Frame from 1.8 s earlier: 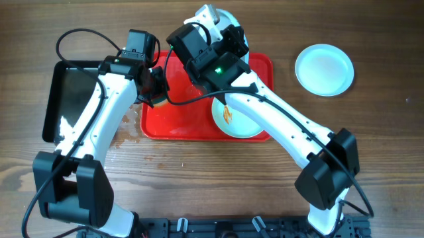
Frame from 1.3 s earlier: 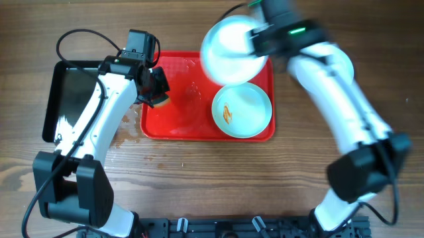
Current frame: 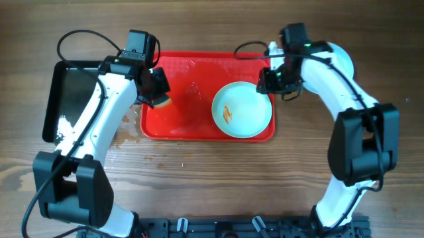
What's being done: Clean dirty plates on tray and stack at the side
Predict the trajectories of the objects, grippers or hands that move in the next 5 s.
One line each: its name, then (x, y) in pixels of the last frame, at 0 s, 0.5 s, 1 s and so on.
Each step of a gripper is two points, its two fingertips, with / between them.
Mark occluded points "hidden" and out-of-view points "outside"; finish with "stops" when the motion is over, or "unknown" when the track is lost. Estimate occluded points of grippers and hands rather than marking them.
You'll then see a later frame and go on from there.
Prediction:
light blue plate: (242, 110) (236, 110) (230, 110) (223, 110) (209, 106) (200, 104) (199, 104) (198, 105) (197, 109) stops
green and orange sponge: (160, 99) (160, 99) (160, 100) (160, 100) (179, 102) (196, 105) (198, 106) (185, 100) (185, 98) (179, 111) (191, 105)
robot's left gripper: (158, 91)/(158, 91) (158, 91)/(158, 91) (158, 92)/(158, 92) (158, 92)/(158, 92) (172, 88)/(172, 88) (197, 98)/(197, 98) (202, 104)/(202, 104) (169, 99)/(169, 99) (208, 104)/(208, 104) (168, 107)/(168, 107) (192, 100)/(192, 100)
robot's right gripper: (259, 90)/(270, 90) (260, 94)/(268, 92) (260, 107)/(262, 107) (249, 119)/(252, 119) (236, 104)/(236, 104) (227, 108)/(227, 108) (228, 109)/(228, 110) (224, 112)/(224, 112) stops

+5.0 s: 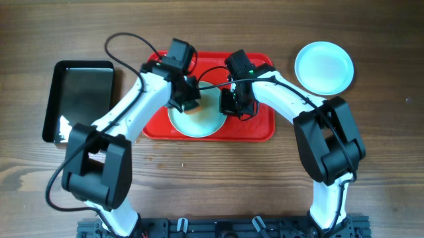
light blue plate: (197, 109) (197, 109) (197, 110) (198, 110) (201, 109) (216, 89) (242, 53) (242, 51) (239, 56) (239, 63) (276, 61)
green and orange sponge: (191, 105) (190, 101) (188, 96) (197, 106) (174, 95) (159, 87) (160, 95) stops
robot's left gripper: (189, 97)/(189, 97) (182, 116)/(182, 116) (174, 89)/(174, 89) (207, 100)/(207, 100) (172, 99)/(172, 99) (155, 87)/(155, 87) stops
robot's right gripper: (226, 113)/(226, 113) (226, 114)/(226, 114) (226, 115)/(227, 115) (227, 115)/(227, 115) (225, 115)/(225, 115) (253, 78)/(253, 78) (262, 43)/(263, 43) (256, 43)/(256, 43) (253, 46)/(253, 46) (269, 51)/(269, 51) (300, 61)/(300, 61)

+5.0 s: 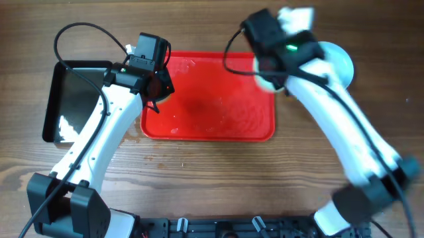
light blue plate: (278, 61) (335, 46) (332, 56) (324, 67) stops
green and orange sponge: (161, 96) (162, 95) (162, 94) (148, 91) (86, 105) stops
robot's left gripper: (157, 86)/(157, 86) (157, 86)/(157, 86) (157, 86)/(157, 86) (151, 75)/(151, 75) (74, 106)/(79, 100) (68, 97)/(87, 67) (75, 101)/(95, 72) (75, 101)/(95, 72) (75, 102)/(96, 72) (75, 101)/(96, 72) (85, 101)/(108, 75)
robot's right gripper: (308, 52)/(308, 52) (364, 58)/(364, 58) (359, 64)/(364, 68) (292, 52)/(307, 66) (208, 80)/(235, 84) (257, 96)/(295, 96) (276, 121)/(316, 123) (290, 113)/(325, 108) (299, 122)/(333, 119) (303, 122)/(339, 119) (303, 122)/(339, 119)

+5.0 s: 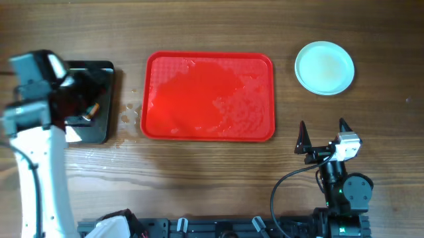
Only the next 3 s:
robot's left gripper: (85, 101)/(108, 75) (126, 128)/(154, 120) (118, 125)/(147, 124) (110, 126)/(145, 125) stops

